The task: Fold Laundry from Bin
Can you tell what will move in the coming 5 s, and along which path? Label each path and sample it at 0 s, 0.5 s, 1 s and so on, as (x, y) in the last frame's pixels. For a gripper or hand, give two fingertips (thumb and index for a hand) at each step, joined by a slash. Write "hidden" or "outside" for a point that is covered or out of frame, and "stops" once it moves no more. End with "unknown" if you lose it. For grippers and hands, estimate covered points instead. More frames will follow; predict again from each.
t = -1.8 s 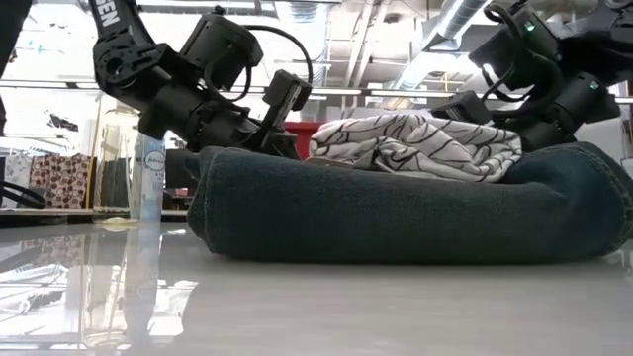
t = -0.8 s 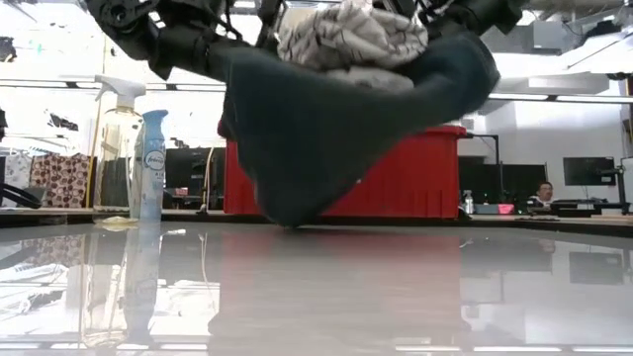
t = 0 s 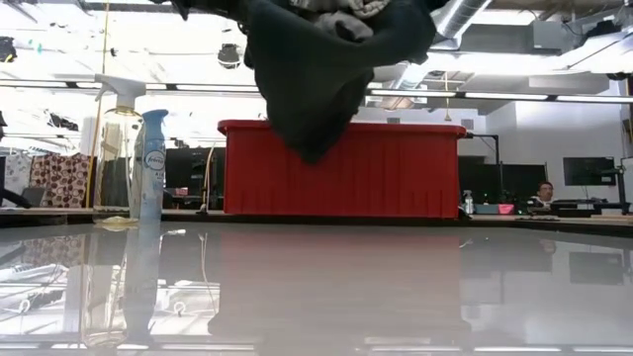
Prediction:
folded dark blue jeans: (329, 64) (319, 79) (315, 92) (334, 95) hidden hidden hidden hidden hidden hidden hidden
white cloth with black line pattern: (344, 2) (324, 29) (314, 54) (336, 65) hidden hidden hidden hidden hidden hidden hidden
folded gray cloth: (344, 26) (327, 53) (318, 77) (339, 85) hidden hidden hidden hidden hidden hidden hidden
folded cream cloth: hidden hidden (308, 36) (336, 57) (342, 111) hidden hidden hidden hidden hidden hidden
hand on the left: outside outside outside outside outside (221, 70)/(186, 90) (191, 89)/(173, 100) outside outside outside outside
hand on the right: outside outside outside outside outside (547, 63)/(525, 76) (563, 66)/(528, 79) outside outside outside outside
robot's left gripper: (316, 18)/(316, 15) (288, 46)/(289, 44) (307, 48)/(307, 46) (333, 65)/(333, 63) (334, 133)/(335, 132) (311, 174)/(313, 172) (307, 178)/(315, 170) (311, 169)/(321, 153) (309, 151)/(317, 134) (304, 107)/(312, 90) outside
robot's right gripper: (345, 27)/(349, 37) (306, 42)/(309, 50) (312, 51)/(315, 58) (340, 71)/(342, 76) (344, 136)/(347, 141) (344, 167)/(347, 171) (347, 165)/(358, 178) (360, 144)/(370, 157) (362, 124)/(371, 137) (362, 86)/(367, 101) outside

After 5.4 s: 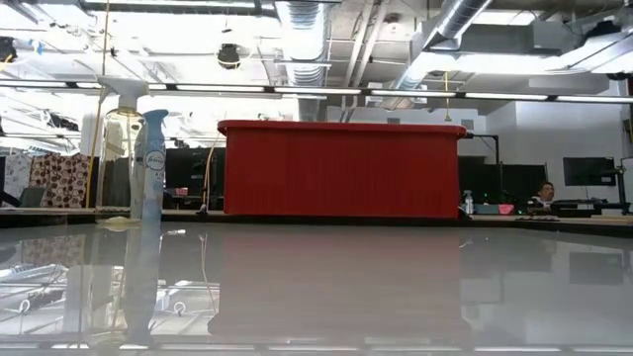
robot's left gripper: outside outside outside outside (178, 58)/(171, 29) (179, 90)/(173, 62) (176, 108)/(169, 80) (172, 120)/(166, 97) stops
robot's right gripper: outside outside outside outside outside outside/(504, 20) (517, 25)/(490, 57) (509, 78)/(489, 105) (509, 88)/(488, 108) stops

